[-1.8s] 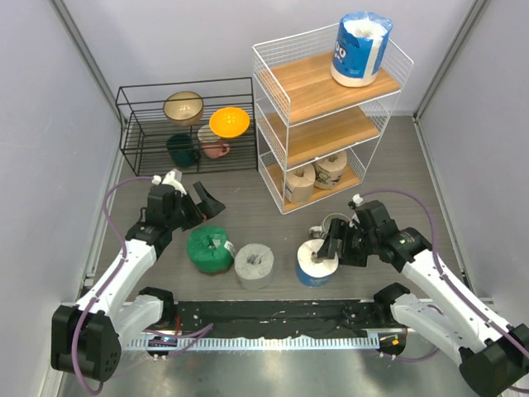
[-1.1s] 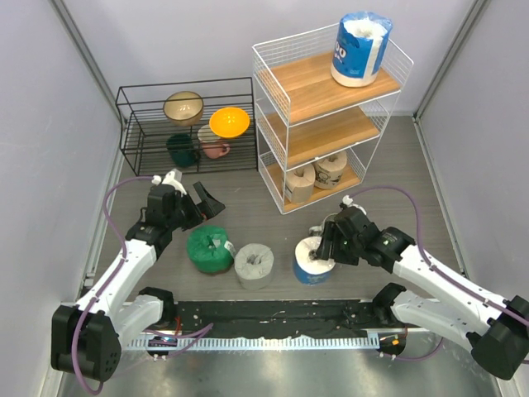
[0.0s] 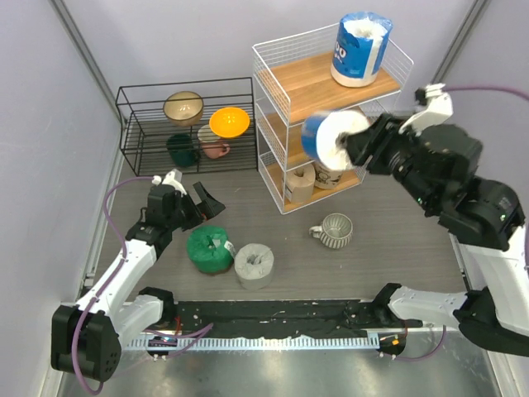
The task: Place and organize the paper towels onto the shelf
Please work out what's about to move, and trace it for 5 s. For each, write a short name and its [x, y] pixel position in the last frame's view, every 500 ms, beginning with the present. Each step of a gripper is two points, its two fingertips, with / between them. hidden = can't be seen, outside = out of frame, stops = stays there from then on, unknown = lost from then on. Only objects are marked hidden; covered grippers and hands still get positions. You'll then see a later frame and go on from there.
blue-labelled roll with white top: [335, 139] [334, 72] [328, 68] [333, 68] [329, 69] [324, 70] [320, 66] [319, 61] stops
robot's right gripper: [345, 139]/[362, 141] [342, 70]/[363, 74] [334, 66]/[355, 69] [338, 67]/[357, 71] [335, 68]/[352, 72] [331, 70]/[349, 74] [325, 65]/[352, 71] [325, 61]/[352, 68] [321, 60]/[349, 67] [340, 77]/[366, 80] [271, 245]/[294, 233]

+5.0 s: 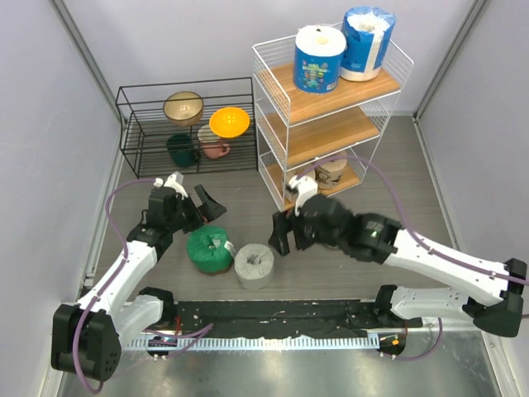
grey-wrapped paper roll: [254, 266] [254, 266] [254, 266] [254, 266] [258, 267] [272, 248] [333, 177] [336, 152] [330, 144] [324, 137] [318, 131]
robot's right gripper: [270, 240]/[294, 227] [259, 245]/[284, 238] [256, 251]/[280, 245] [257, 261]/[277, 255] [262, 261]/[273, 258] [280, 242]/[291, 240] [340, 176]/[353, 179] [345, 150]/[358, 153] [343, 137]/[355, 140] [335, 135]/[347, 138] [330, 127]/[341, 130]

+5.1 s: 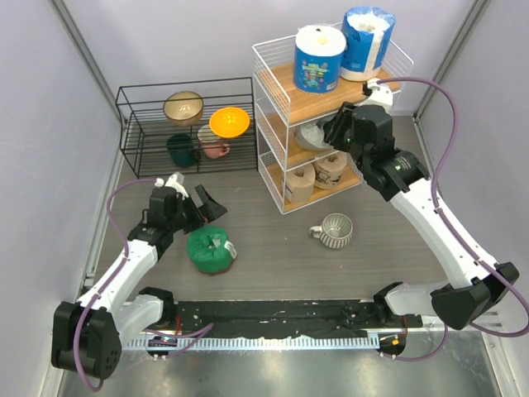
grey-wrapped paper roll: [316, 130] [312, 127] [311, 127] [306, 126] [303, 123] [301, 119] stops
robot's right gripper: [328, 126]/[339, 129] [324, 124]/[335, 127] [321, 124]/[332, 127] [316, 123]/[337, 129] [321, 119]/[344, 125] [322, 143]/[346, 149] [242, 251]/[270, 239] [214, 240]/[244, 234] [210, 249]/[238, 243] stops

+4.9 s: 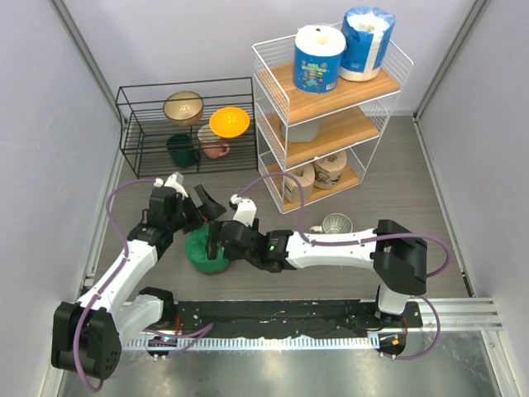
green-wrapped paper roll: [208, 250] [208, 250] [209, 250] [214, 253] [251, 235] [299, 191] [344, 150] [350, 138] [350, 130] [350, 122] [347, 119]
robot's right gripper: [208, 246]/[236, 243] [209, 243]/[237, 241] [210, 245]/[232, 243] [218, 245]/[228, 244] [255, 229]/[265, 228] [331, 180]/[343, 183] [355, 146]/[367, 150] [361, 132]/[372, 137] [361, 123]/[372, 128] [364, 112]/[373, 119] [363, 108]/[371, 115]

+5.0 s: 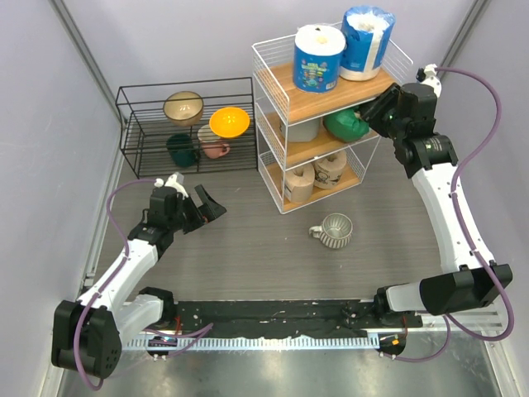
robot's right gripper: [363, 108]/[371, 115] [361, 108]/[369, 115] [358, 104]/[373, 118] [362, 101]/[378, 115] [375, 107]/[392, 121] [357, 120]/[373, 133] [353, 117]/[368, 131] [360, 113]/[376, 127] [364, 113]/[380, 127] [362, 112]/[378, 127] [370, 117]/[387, 132]

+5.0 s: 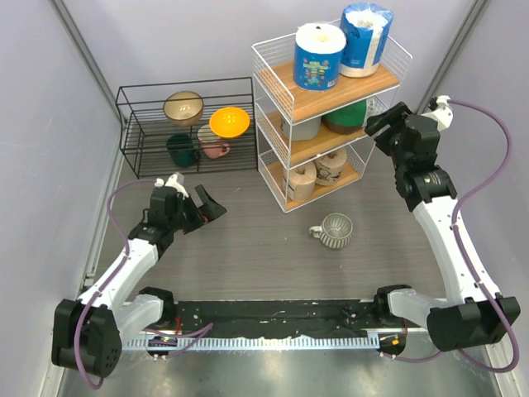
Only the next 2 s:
robot's left gripper: [204, 220]/[225, 209] [204, 220]/[225, 209] [204, 222]/[225, 211] [198, 218]/[220, 207] [185, 212]/[208, 201]
robot's right gripper: [371, 119]/[387, 134] [372, 134]/[389, 148] [381, 183]/[402, 196] [374, 209]/[394, 223] [377, 210]/[397, 226]

